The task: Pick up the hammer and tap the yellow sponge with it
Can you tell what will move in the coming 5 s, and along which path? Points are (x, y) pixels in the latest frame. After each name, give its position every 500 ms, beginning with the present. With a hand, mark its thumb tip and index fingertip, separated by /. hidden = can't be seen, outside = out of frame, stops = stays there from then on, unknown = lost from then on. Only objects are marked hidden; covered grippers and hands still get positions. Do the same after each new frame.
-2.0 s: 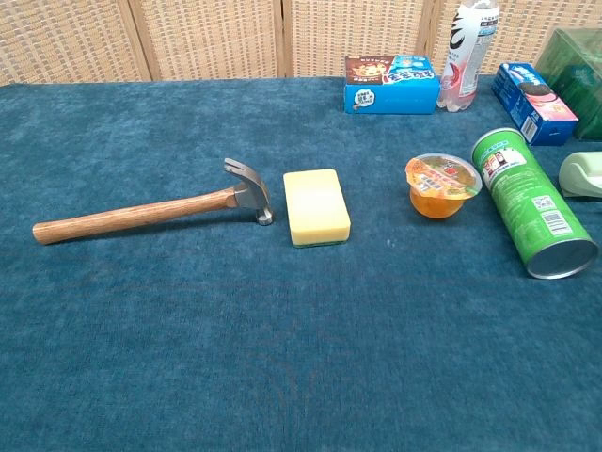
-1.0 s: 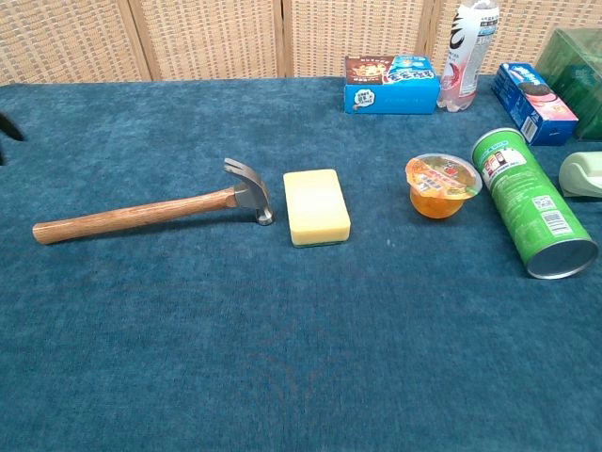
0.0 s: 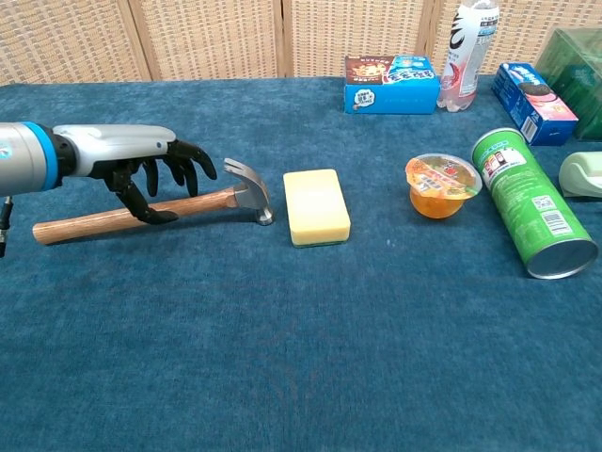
claw hammer with wooden handle: (156, 209) (154, 215) (155, 209) (149, 152) (134, 93) (134, 113) (155, 107) (169, 116) (172, 128) (181, 123) (189, 101)
five-fingered robot hand: (178, 217)/(214, 178) (188, 217)/(218, 197) (187, 220)/(213, 208) (173, 181)/(200, 176) (144, 125)/(189, 117) (169, 128)/(196, 135) (201, 125)/(223, 135) (218, 137)/(238, 150) (222, 148)/(240, 163) (232, 140)/(251, 153) (241, 111)/(262, 122)

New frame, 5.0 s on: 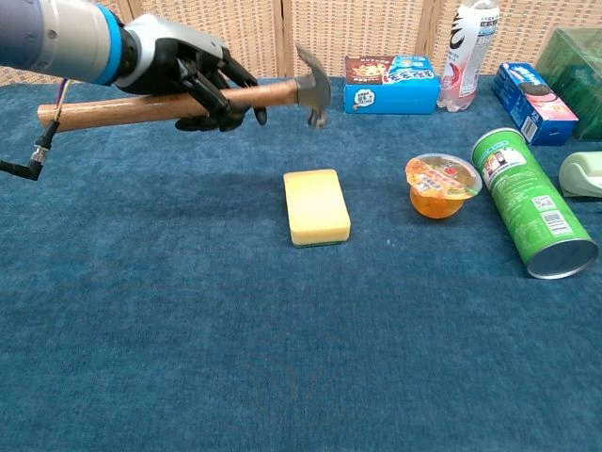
claw hammer with wooden handle: (190, 102) (182, 94) (217, 151) (221, 158) (178, 135) (106, 141) (93, 154) (132, 185) (144, 205) stops
five-fingered robot hand: (242, 112)/(262, 123) (226, 91)/(250, 102) (258, 162)/(279, 172) (270, 165)/(289, 175) (231, 134)/(253, 146) (139, 152)/(160, 151) (123, 169)/(139, 154) (168, 194)/(188, 158) (163, 202)/(191, 131) (88, 196)/(117, 97) (10, 200)/(38, 87)

